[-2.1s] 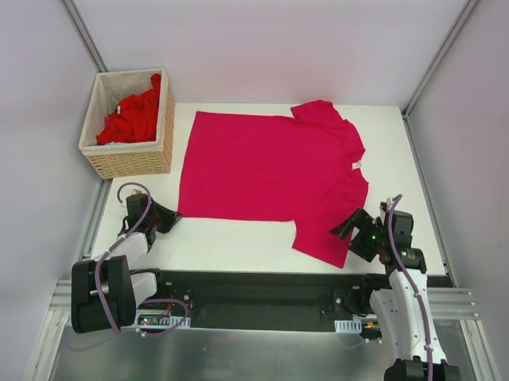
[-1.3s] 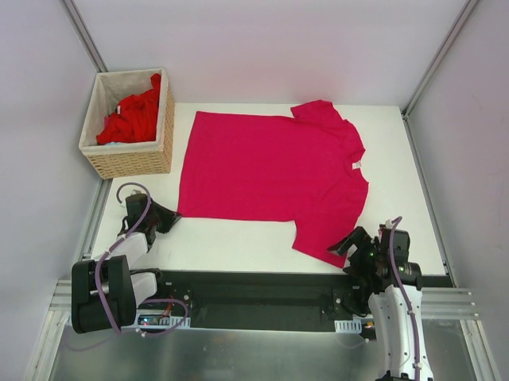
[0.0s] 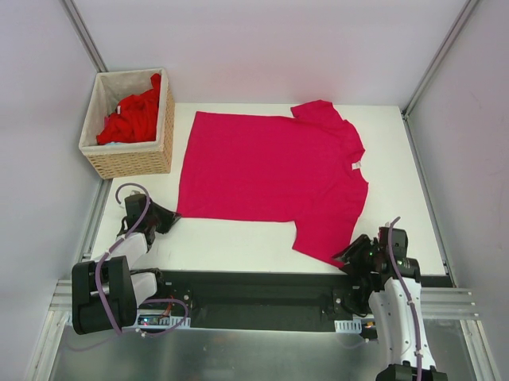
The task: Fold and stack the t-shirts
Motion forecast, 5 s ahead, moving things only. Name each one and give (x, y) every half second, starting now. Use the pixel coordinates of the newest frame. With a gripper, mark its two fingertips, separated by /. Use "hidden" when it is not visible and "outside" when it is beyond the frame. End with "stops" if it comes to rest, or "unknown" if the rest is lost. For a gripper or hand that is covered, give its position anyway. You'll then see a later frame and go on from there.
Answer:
crimson t-shirt: (278, 172) (278, 173) (277, 172) (275, 167) (274, 159) (275, 157) stops
robot's left gripper: (179, 215)/(179, 214) (178, 215)/(178, 214) (177, 214)/(177, 213) (173, 185)/(174, 184) (185, 171)/(185, 170) (188, 166)/(188, 166) (183, 166)/(183, 165) (167, 165)/(168, 164) (175, 165)/(175, 164) (183, 166)/(184, 165) (181, 173)/(182, 173)
robot's right gripper: (333, 258)/(340, 267) (337, 265)/(337, 265) (344, 247)/(344, 247) (352, 205)/(352, 205) (341, 160)/(341, 160) (342, 155)/(342, 155) (346, 155)/(346, 155) (352, 153)/(352, 153) (353, 158)/(353, 158) (365, 167)/(365, 167) (371, 169)/(371, 169)

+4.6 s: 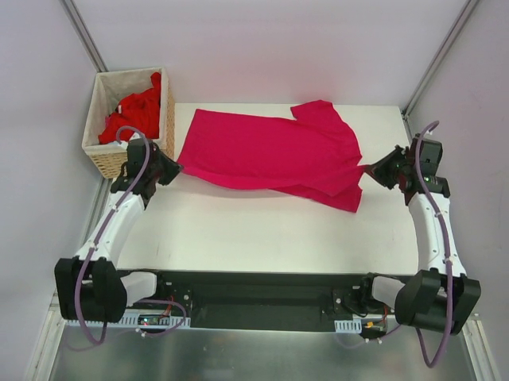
robot's left gripper: (182, 167)/(182, 166) (184, 174)/(184, 174) (183, 185)/(184, 184) (182, 186)/(182, 186) (182, 182)/(182, 181) (181, 177)/(181, 176) (181, 174)/(182, 173) (183, 170)/(183, 169) (186, 161)/(186, 161) (187, 163)/(189, 162) (180, 167)/(199, 150)
robot's right gripper: (366, 169)/(366, 169) (373, 170)/(373, 170) (373, 176)/(373, 176) (359, 176)/(359, 176) (357, 167)/(357, 167) (357, 159)/(357, 159) (356, 153)/(356, 153) (356, 152)/(356, 152) (356, 148)/(356, 148) (350, 149)/(350, 149) (337, 139)/(352, 156)

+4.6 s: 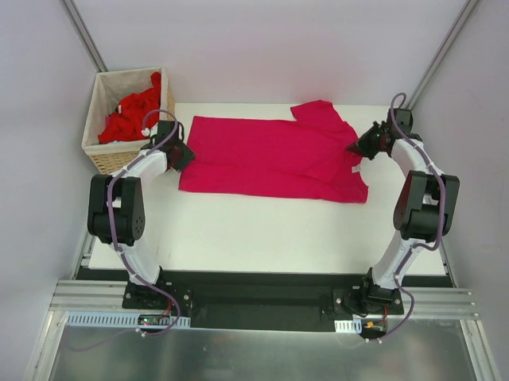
crimson t-shirt: (278, 156) (278, 156) (278, 156) (278, 156) (278, 156) (278, 156) (275, 164) (270, 178) stops
robot's left gripper: (186, 164)/(192, 159) (181, 167)/(200, 150) (183, 186)/(202, 170) (191, 179)/(208, 163) (189, 179)/(207, 164) (188, 185)/(206, 170) (185, 198)/(202, 183) (180, 227)/(196, 211) (178, 220)/(197, 202) stops
robot's right gripper: (348, 148)/(348, 148) (338, 139)/(354, 155) (329, 175)/(349, 189) (333, 180)/(352, 195) (332, 178)/(350, 193) (333, 179)/(350, 194) (334, 191)/(352, 207) (339, 210)/(358, 227) (327, 182)/(349, 196) (314, 190)/(329, 199) (315, 191)/(320, 195)

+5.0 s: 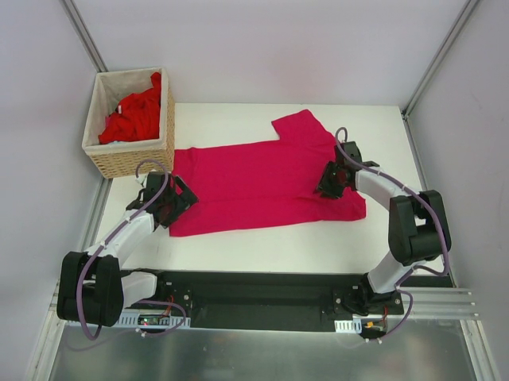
robot's left gripper: (176, 216)/(197, 200) (176, 216)/(197, 200) (176, 216)/(197, 200) (176, 216)/(196, 200) (176, 216)/(196, 200) (176, 216)/(196, 200) (176, 217)/(196, 200) (188, 221)/(209, 207) (186, 217)/(208, 204) (181, 219)/(203, 205) (180, 218)/(202, 203)
robot's right gripper: (315, 191)/(320, 195) (318, 192)/(324, 195) (323, 197)/(329, 201) (321, 197)/(326, 200) (323, 199)/(323, 199) (313, 172)/(313, 172) (289, 173)/(309, 181) (319, 176)/(343, 186) (330, 201)/(352, 213) stops

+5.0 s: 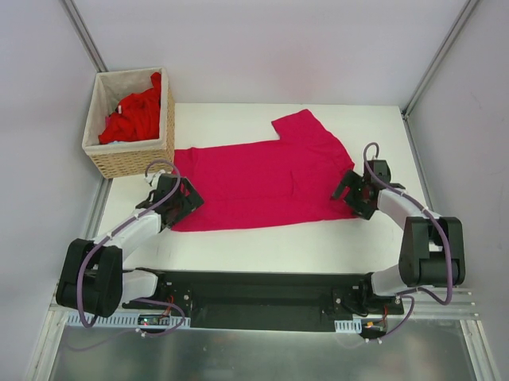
crimson t-shirt: (269, 182) (272, 191) (273, 202) (273, 205) (273, 205) (273, 205) (273, 205) (275, 213) (275, 216) stops
robot's left gripper: (180, 218)/(202, 203) (181, 225)/(201, 208) (177, 244)/(196, 225) (173, 222)/(195, 204) (180, 218)/(201, 201) (182, 215)/(204, 199) (181, 218)/(202, 201) (181, 221)/(203, 205) (181, 227)/(202, 211) (180, 183)/(204, 169) (167, 176)/(193, 168)
robot's right gripper: (332, 198)/(353, 212) (334, 216)/(355, 232) (339, 233)/(361, 249) (344, 204)/(366, 220) (328, 187)/(348, 202) (321, 183)/(341, 198) (322, 187)/(342, 201) (327, 202)/(348, 216) (329, 207)/(350, 221) (334, 147)/(357, 161) (332, 147)/(355, 159)

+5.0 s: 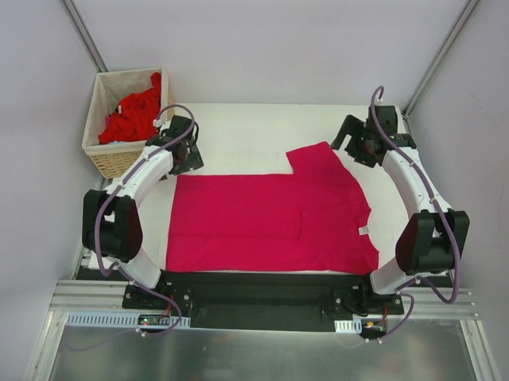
crimson t-shirt: (275, 217) (275, 217) (275, 217) (275, 217) (275, 217) (275, 217) (275, 217) (275, 217) (275, 217) (278, 218) (287, 218)
robot's left gripper: (167, 176)/(193, 168) (167, 198)/(191, 188) (162, 195)/(184, 181) (162, 195)/(184, 181) (169, 197)/(188, 182) (169, 192)/(189, 178) (170, 196)/(189, 180) (171, 186)/(187, 170) (173, 182)/(191, 167) (174, 194)/(193, 179) (173, 196)/(192, 181)
robot's right gripper: (332, 147)/(355, 159) (331, 149)/(354, 160) (329, 150)/(352, 161) (329, 150)/(352, 161) (327, 151)/(350, 162) (318, 163)/(341, 172) (317, 164)/(340, 173) (317, 164)/(340, 172) (311, 184)/(334, 192) (308, 201)/(330, 211) (317, 203)/(340, 213)

